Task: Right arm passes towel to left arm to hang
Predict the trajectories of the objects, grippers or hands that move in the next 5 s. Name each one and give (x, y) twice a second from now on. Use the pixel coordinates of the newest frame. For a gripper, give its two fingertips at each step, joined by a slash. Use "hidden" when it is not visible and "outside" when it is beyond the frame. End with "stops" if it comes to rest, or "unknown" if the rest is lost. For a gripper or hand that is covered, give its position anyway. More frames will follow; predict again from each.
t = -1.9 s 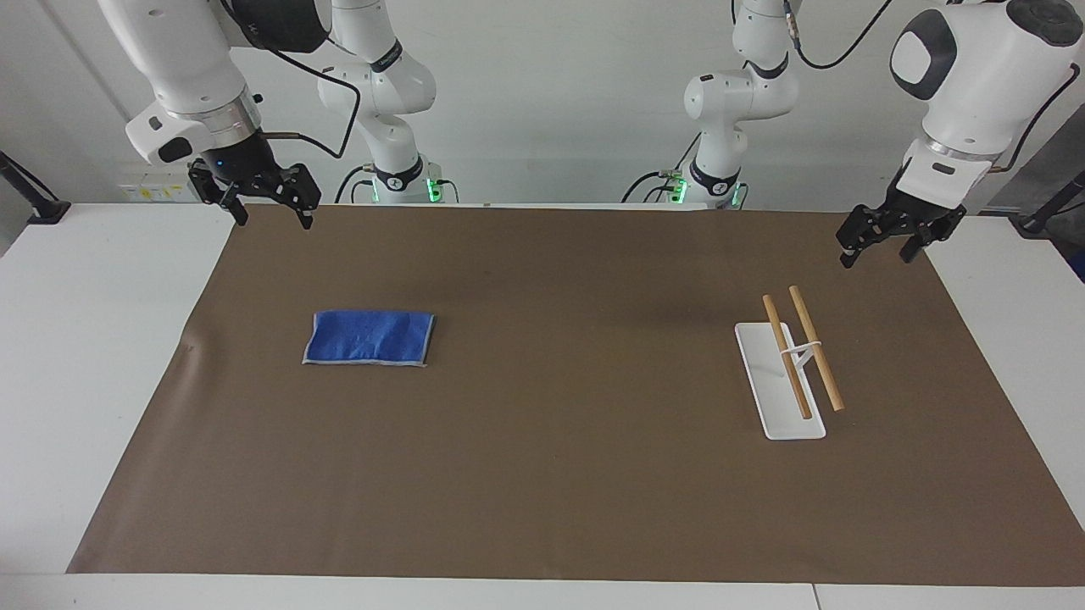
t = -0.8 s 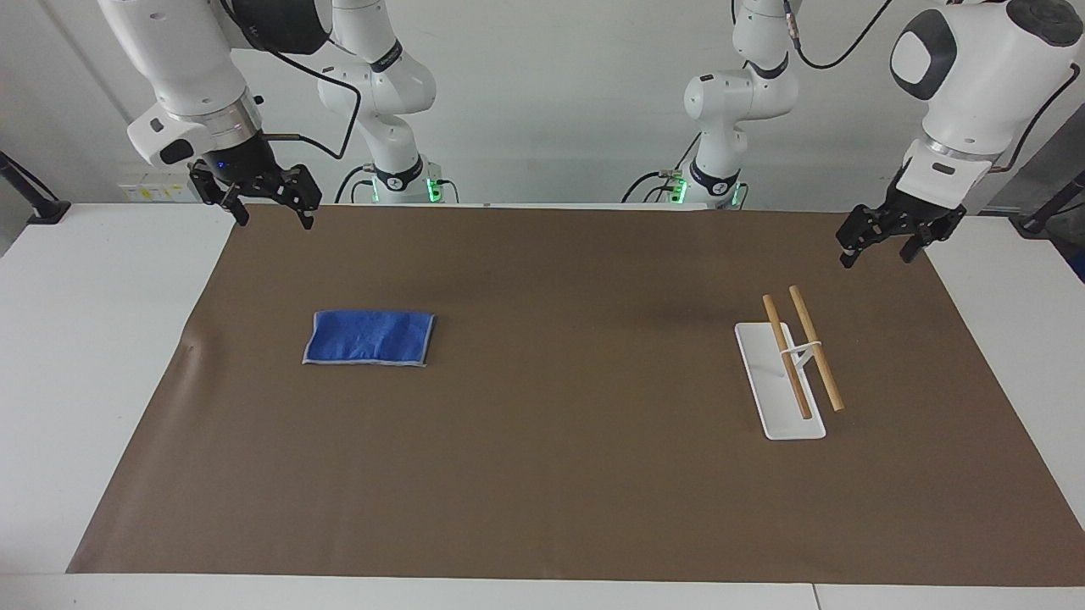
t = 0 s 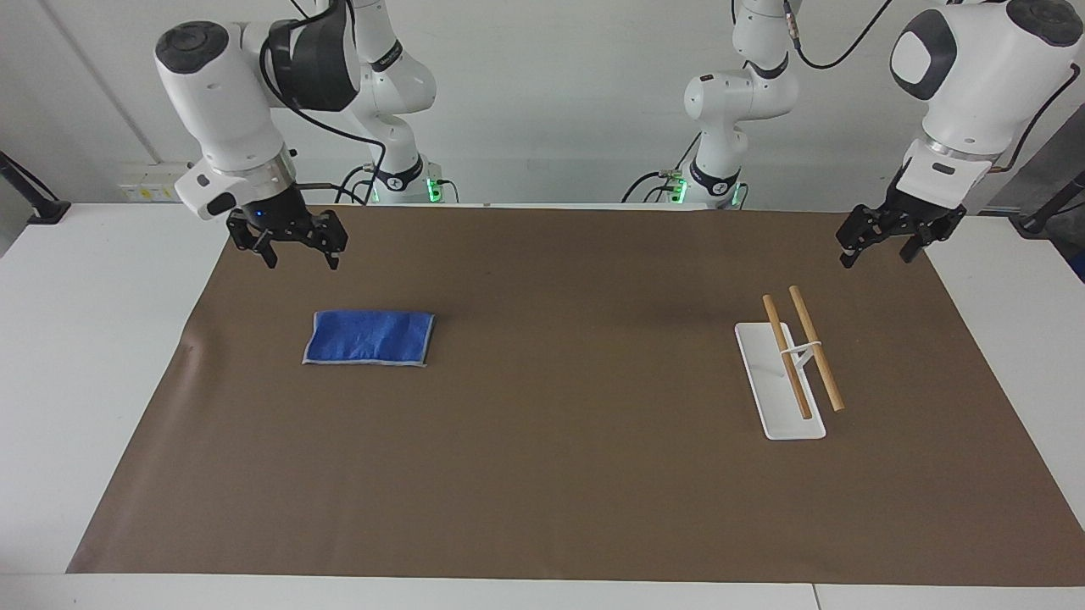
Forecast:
blue towel: (370, 337) (370, 337) (370, 337) (369, 337) (368, 339) (376, 340) (370, 347) (389, 325) (417, 324) (493, 339) (557, 341)
robot's left gripper: (850, 263)/(905, 258) (850, 263)/(905, 258) (850, 263)/(905, 258) (850, 263)/(905, 258) (850, 263)/(905, 258) (850, 263)/(905, 258) (850, 263)/(905, 258) (850, 263)/(905, 258) (839, 262)/(896, 258) (802, 260)/(857, 257) (742, 269)/(771, 255)
robot's right gripper: (273, 262)/(330, 263) (320, 322)/(369, 322) (325, 335)/(369, 335) (330, 334)/(373, 335) (345, 337)/(362, 337) (356, 337)/(358, 337) (357, 329)/(359, 329) (375, 302)/(377, 302) (389, 305)/(390, 305) (475, 335)/(475, 336) (535, 336)/(535, 337)

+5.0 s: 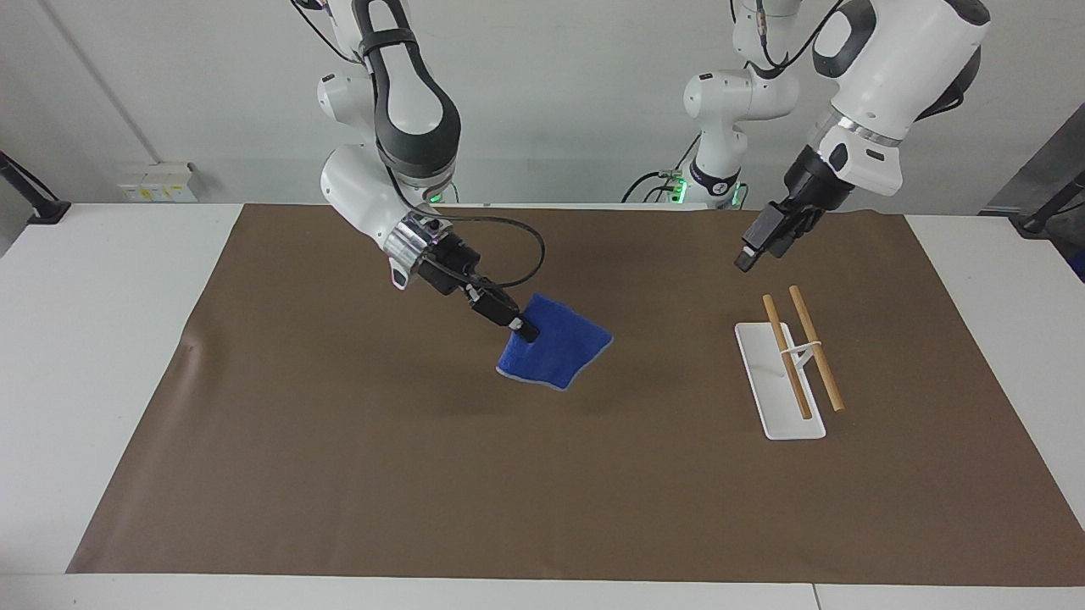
blue towel: (554, 342) (581, 330) (600, 320) (612, 314) (621, 315) (681, 338) (775, 360) (838, 364) (816, 369) (807, 372) (798, 374)
robot's left gripper: (746, 267)/(777, 254) (697, 299)/(703, 282) (678, 315)/(678, 298) (655, 334)/(655, 318) (653, 332)/(653, 331) (687, 343)/(687, 342) (807, 365)/(807, 365) (900, 365)/(900, 364) (866, 359)/(865, 359) (856, 359)/(853, 349) (879, 341)/(874, 315)
robot's right gripper: (534, 337)/(534, 337) (567, 323)/(567, 323) (581, 315)/(580, 316) (595, 307)/(594, 308) (594, 308)/(594, 308) (568, 323)/(561, 329) (495, 354)/(516, 352) (405, 373)/(450, 368) (320, 340)/(376, 336) (253, 261)/(315, 262) (245, 238)/(305, 242)

